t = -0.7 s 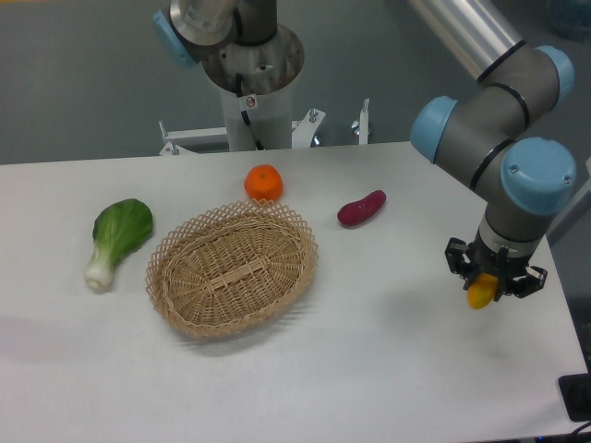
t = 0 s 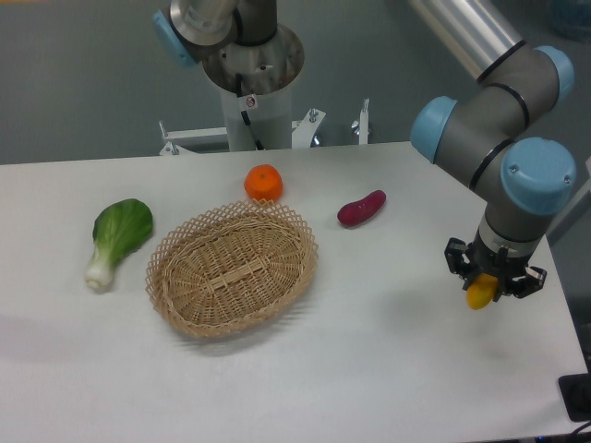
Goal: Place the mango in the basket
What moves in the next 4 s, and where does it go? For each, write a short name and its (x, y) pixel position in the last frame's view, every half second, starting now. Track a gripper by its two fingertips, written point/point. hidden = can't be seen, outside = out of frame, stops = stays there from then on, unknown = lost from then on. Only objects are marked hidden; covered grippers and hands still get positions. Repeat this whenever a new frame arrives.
yellow mango: (487, 279) (437, 284) (388, 290) (316, 269) (260, 259) (229, 275) (238, 282) stops
gripper: (496, 296)/(470, 286) (475, 297)/(451, 286) (393, 310)/(372, 297) (313, 288)/(295, 273) (253, 279)/(239, 263) (230, 286)/(210, 263) (235, 287)/(204, 252) (275, 288)/(241, 255) (361, 289)/(319, 257)

